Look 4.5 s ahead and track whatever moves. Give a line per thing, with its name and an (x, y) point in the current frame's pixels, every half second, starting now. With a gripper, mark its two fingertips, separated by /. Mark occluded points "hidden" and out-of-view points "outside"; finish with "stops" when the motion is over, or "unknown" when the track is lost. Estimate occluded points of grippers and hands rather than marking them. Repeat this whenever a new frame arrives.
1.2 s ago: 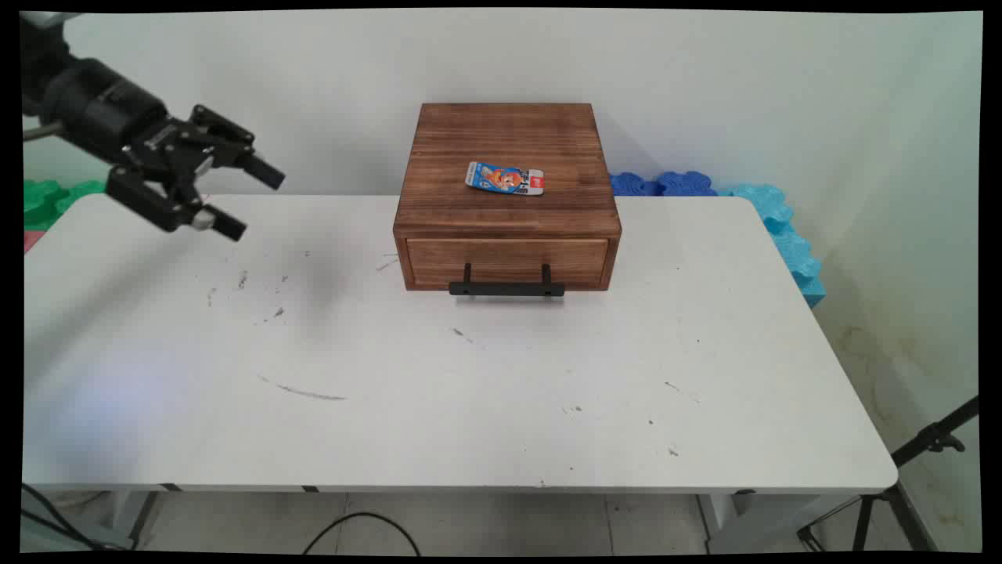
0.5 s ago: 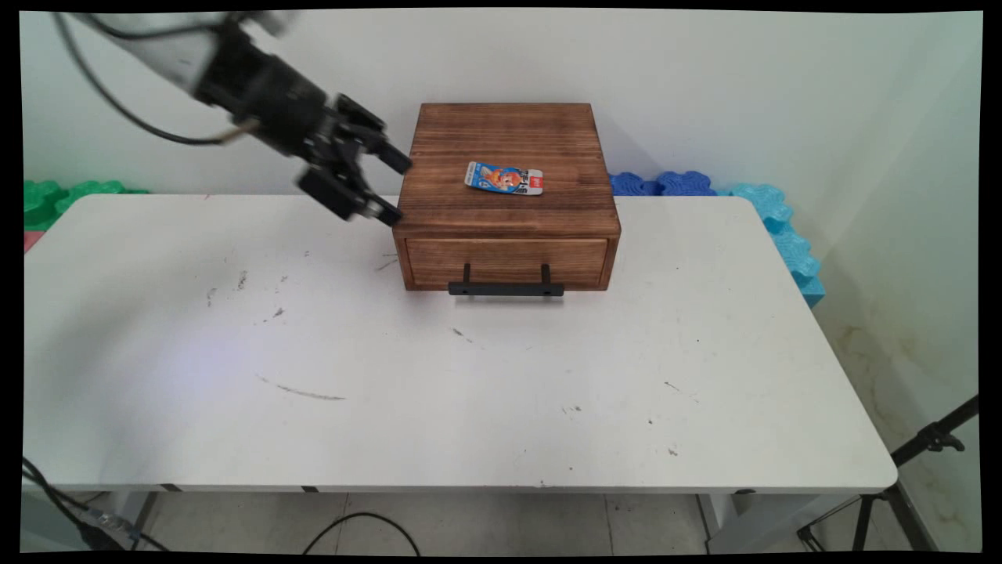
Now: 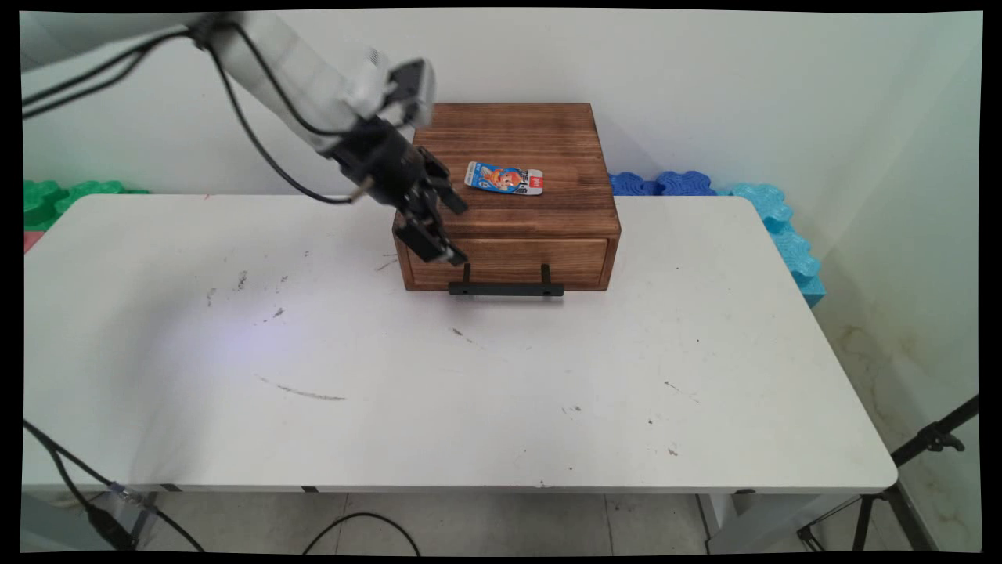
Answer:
wooden drawer with black handle: (507, 263) (507, 263) (507, 263) (507, 263) (507, 266) (508, 275) (509, 284) (510, 298) (511, 313) (512, 321)
blue rectangular box: hidden hidden hidden hidden hidden hidden (518, 238) (521, 255) (522, 274) (523, 285)
black robot gripper: (463, 210)/(462, 262) (481, 237)/(482, 288) (499, 265)/(502, 314) (509, 281)/(513, 331) (511, 291)/(516, 344) (509, 309)/(513, 365) (507, 327)/(509, 386) (505, 353)/(505, 417) (503, 384)/(501, 451) (503, 401)/(499, 470)

